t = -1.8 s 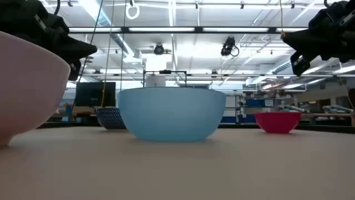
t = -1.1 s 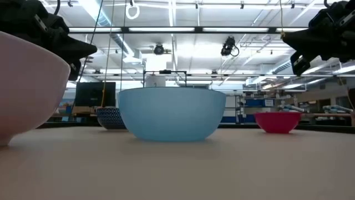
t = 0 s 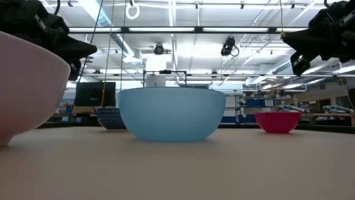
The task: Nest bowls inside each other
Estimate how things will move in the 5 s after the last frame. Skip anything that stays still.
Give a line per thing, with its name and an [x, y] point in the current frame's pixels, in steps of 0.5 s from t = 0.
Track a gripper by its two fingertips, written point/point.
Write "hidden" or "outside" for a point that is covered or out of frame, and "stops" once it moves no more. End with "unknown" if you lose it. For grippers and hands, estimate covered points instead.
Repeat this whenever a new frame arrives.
light blue bowl: [172, 114] [172, 114] [172, 114] [172, 114] [172, 114] [172, 114] [171, 114] [121, 36] [45, 26] hidden hidden
robot's left gripper: [95, 49]/[95, 49] [97, 50]/[97, 50] [101, 58]/[101, 58] [100, 45]/[100, 43] [100, 45]/[102, 35] [103, 62]/[103, 53] [100, 67]/[99, 59] [98, 37]/[95, 26] [99, 30]/[98, 22] [89, 42]/[89, 35] [81, 49]/[82, 41]
robot's right gripper: [284, 38]/[282, 41] [283, 38]/[282, 41] [271, 45]/[271, 46] [260, 68]/[260, 71] [223, 49]/[224, 51] [201, 76]/[204, 82] [188, 113]/[196, 119] [136, 50]/[137, 50] [55, 42]/[56, 44] [27, 38]/[43, 52] [109, 57]/[124, 65]

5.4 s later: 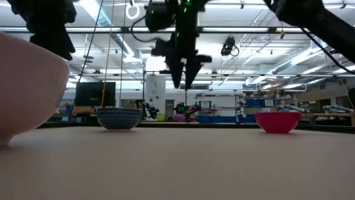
orange-red plastic bowl: hidden hidden hidden hidden [241, 22] [104, 30] [25, 27] hidden hidden hidden hidden
robot's left gripper: [72, 60]/[74, 53] [77, 76]/[78, 70] [96, 58]/[97, 50] [105, 63]/[109, 56] [110, 61]/[114, 50] [116, 30]/[117, 20] [99, 40]/[101, 31] [99, 41]/[101, 32] [94, 48]/[98, 40] [75, 66]/[82, 61] [78, 72]/[85, 69]
robot's right gripper: [177, 87]/[188, 87] [243, 48]/[251, 52] outside outside [219, 45]/[219, 45] [126, 45]/[126, 45] [50, 39]/[50, 39] [39, 50]/[46, 59] [98, 68]/[108, 76] [142, 97]/[150, 100] [138, 111]/[147, 114]

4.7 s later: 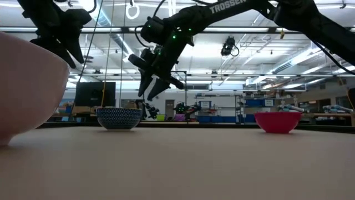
navy patterned bowl: [119, 118] [119, 117] [120, 114] [121, 113] [121, 113] [115, 111] [65, 64] [14, 17] [10, 36] [10, 39] [6, 45]
robot's left gripper: [76, 68]/[83, 63] [82, 77]/[89, 74] [101, 101]/[108, 99] [103, 101]/[106, 100] [109, 95]/[117, 90] [105, 107]/[107, 107] [76, 56]/[76, 56] [3, 22]/[3, 21] outside outside [9, 39]/[1, 23]
robot's right gripper: [138, 96]/[146, 100] [137, 117]/[145, 121] [137, 117]/[138, 118] [138, 118]/[139, 119] [139, 118]/[140, 119] [135, 116]/[136, 117] [109, 45]/[109, 46] outside [109, 35]/[116, 41] [121, 26]/[128, 34] [144, 22]/[150, 30]

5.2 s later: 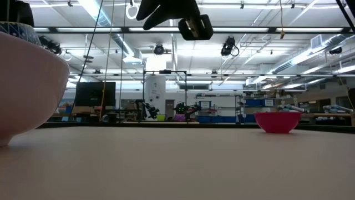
small crimson bowl: [278, 122] [278, 122] [278, 122] [278, 122] [278, 122] [278, 122] [278, 122] [273, 122] [264, 122] [227, 102] [149, 52]
robot's left gripper: [8, 38]/outside [43, 30]/[41, 9] [31, 32]/[23, 5] [42, 66]/[34, 50] outside outside [104, 37]/[105, 31] [115, 63]/[118, 58] [120, 69]/[126, 63] [113, 63]/[120, 55] [85, 34]/[90, 26]
robot's right gripper: [142, 20]/[147, 28] [107, 19]/[109, 23] [114, 36]/[114, 38] [138, 2]/[139, 5] outside outside [278, 74]/[283, 73] [299, 105]/[306, 105] [281, 120]/[288, 122] [266, 127]/[269, 128] [204, 86]/[205, 87]

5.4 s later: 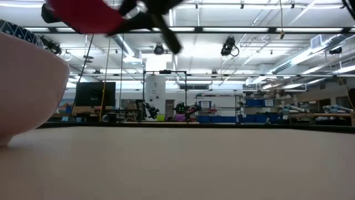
small crimson bowl: [86, 11] [30, 25] [6, 37] [4, 42] stops
robot's left gripper: [84, 33]/[87, 24] [79, 29]/[81, 19] [88, 31]/[91, 22] [143, 13]/outside [127, 22]/[127, 15] [123, 34]/[122, 25] [98, 32]/[98, 32] [96, 52]/[96, 52] [90, 47]/[90, 47] [91, 52]/[91, 52] [91, 53]/[91, 53]
robot's right gripper: [106, 35]/[107, 37] [38, 44]/[51, 54] [105, 14]/[125, 29] [209, 11]/[216, 22] [263, 7]/[263, 8] [287, 21]/[287, 22] [295, 17]/[295, 17] [291, 28]/[291, 28] [293, 27]/[293, 27] [299, 22]/[298, 23] [297, 25]/[296, 25]

